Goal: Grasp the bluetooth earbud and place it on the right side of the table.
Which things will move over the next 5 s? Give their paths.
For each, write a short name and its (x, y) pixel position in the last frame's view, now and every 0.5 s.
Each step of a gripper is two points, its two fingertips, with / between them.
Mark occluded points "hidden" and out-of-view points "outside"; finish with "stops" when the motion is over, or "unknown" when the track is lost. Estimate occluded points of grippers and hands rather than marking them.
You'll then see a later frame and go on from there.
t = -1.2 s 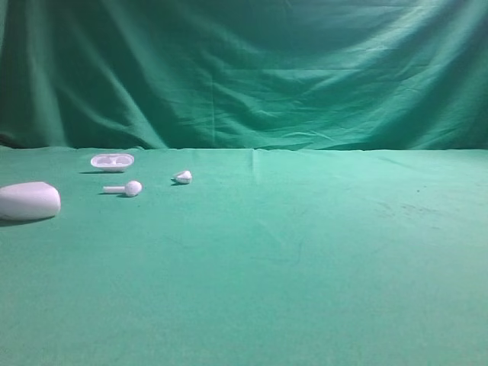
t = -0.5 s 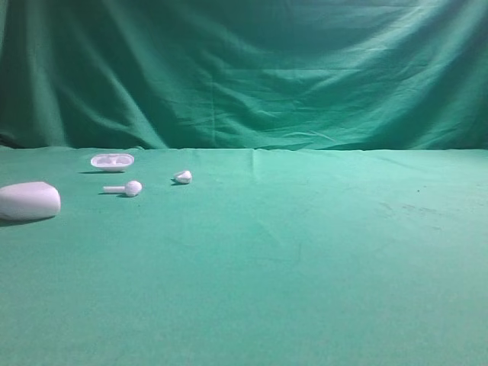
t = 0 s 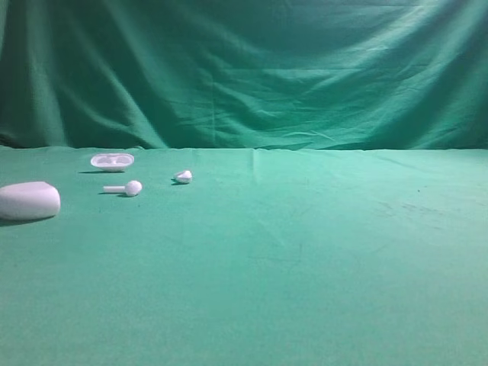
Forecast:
white bluetooth earbud: (182, 178) (182, 178) (182, 178) (182, 178) (182, 178) (182, 178) (185, 177) (200, 136) (252, 64) (432, 116) (477, 179)
black robot gripper: outside outside outside outside (173, 141)/(215, 141) (165, 176)/(210, 173) (177, 183)/(208, 180) (195, 140)/(214, 140) (247, 65)/(268, 65) (428, 120)/(448, 117) (473, 186)/(476, 182)

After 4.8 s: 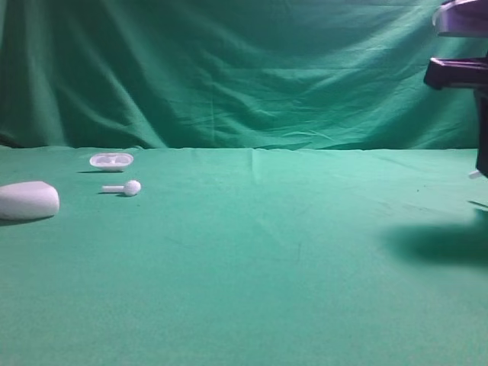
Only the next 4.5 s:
white bluetooth earbud: (486, 172) (468, 188) (450, 176) (461, 189) (462, 198) stops
black robot gripper: (485, 177)/(486, 174) (460, 195)/(463, 192) (440, 182)/(444, 179) (451, 194)/(454, 190) (457, 202)/(458, 197) (472, 171)/(464, 167) outside outside outside outside

